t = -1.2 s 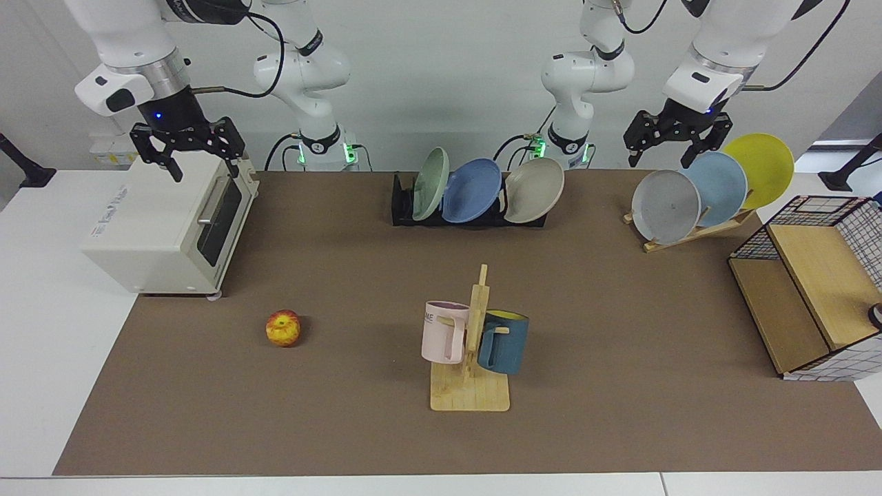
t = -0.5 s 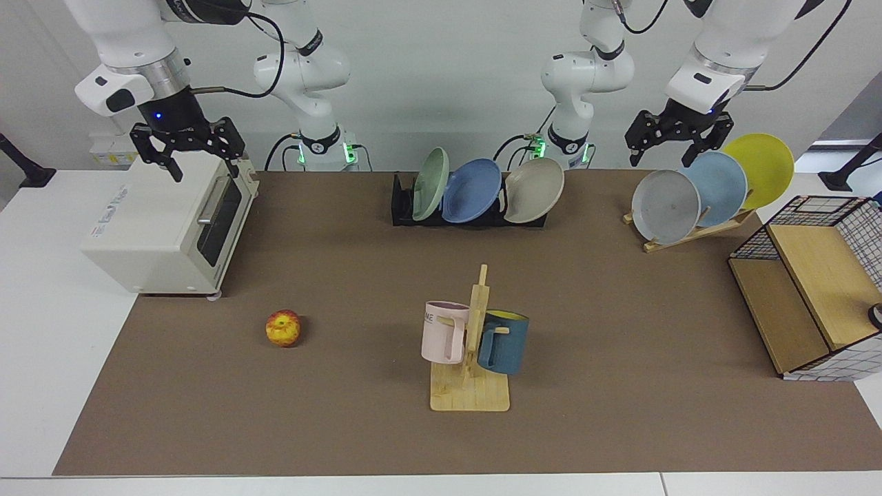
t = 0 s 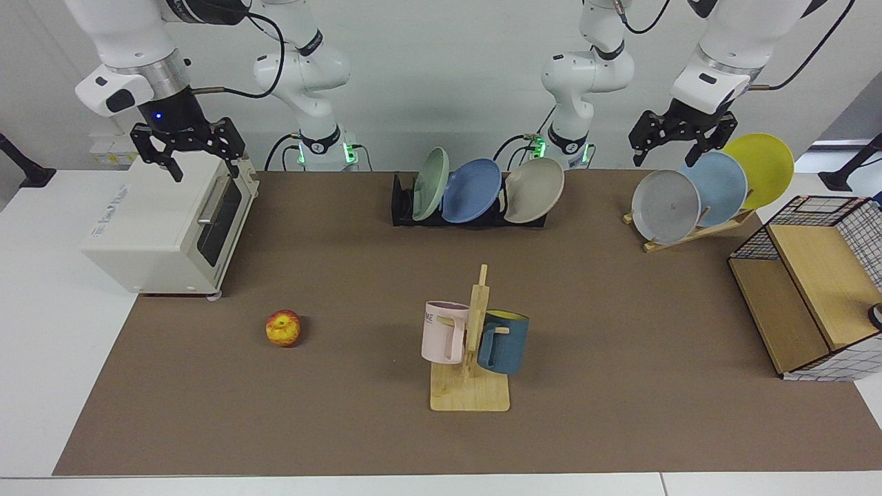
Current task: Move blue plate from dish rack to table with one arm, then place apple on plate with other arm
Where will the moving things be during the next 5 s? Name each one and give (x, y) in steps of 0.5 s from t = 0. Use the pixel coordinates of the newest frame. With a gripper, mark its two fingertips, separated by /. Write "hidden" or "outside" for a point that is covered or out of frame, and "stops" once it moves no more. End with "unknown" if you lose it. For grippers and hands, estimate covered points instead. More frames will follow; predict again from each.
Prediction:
blue plate: (471, 190) (471, 190) (471, 190) (471, 190) (471, 190) (471, 190) (469, 189) (484, 188) (499, 200) (494, 231) (475, 251)
red and yellow apple: (283, 328) (283, 328) (283, 328) (283, 328) (283, 328) (283, 328) (283, 329) (279, 317) (272, 303) (269, 288) (289, 276)
robot's left gripper: (637, 164)/(686, 164) (630, 162)/(677, 163) (584, 151)/(627, 157) (526, 171)/(564, 177) (498, 177)/(532, 182) (477, 185)/(509, 190) (486, 188)/(493, 189) (498, 180)/(503, 180) (524, 190)/(529, 191) (525, 229)/(529, 231) (497, 254)/(501, 256)
robot's right gripper: (183, 181)/(235, 177) (185, 181)/(237, 177) (222, 254)/(269, 249) (247, 311)/(291, 306) (263, 331)/(304, 325) (261, 338)/(302, 331) (270, 341)/(299, 336) (272, 339)/(303, 332) (255, 313)/(288, 306) (250, 300)/(284, 292) (283, 284)/(315, 278)

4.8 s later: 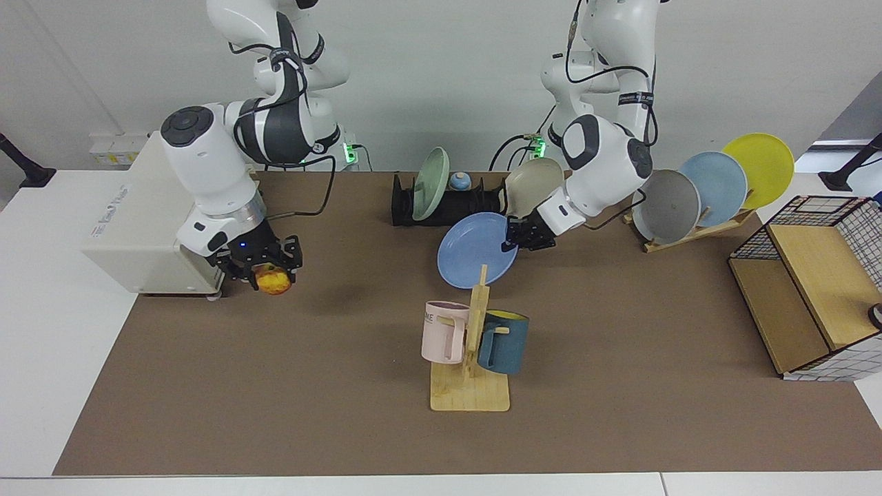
blue plate: (477, 249) (471, 255) (461, 267) (444, 276) stops
red and yellow apple: (273, 278) (308, 274) (317, 274) (333, 266) (384, 251) (433, 253) (442, 265) stops
robot's left gripper: (502, 250)/(506, 252) (498, 257)/(502, 259) (486, 269)/(490, 271) (473, 273)/(493, 283) (502, 266)/(533, 274) (538, 215)/(575, 221) (562, 198)/(602, 201) (577, 196)/(623, 198) (613, 186)/(661, 188) stops
robot's right gripper: (261, 288)/(294, 281) (298, 284)/(330, 278) (304, 284)/(335, 279) (312, 277)/(342, 273) (371, 258)/(400, 257) (420, 260)/(447, 259) (430, 272)/(457, 271) (436, 274)/(462, 272) (433, 276)/(462, 274) (404, 274)/(443, 275) (302, 254)/(347, 253)

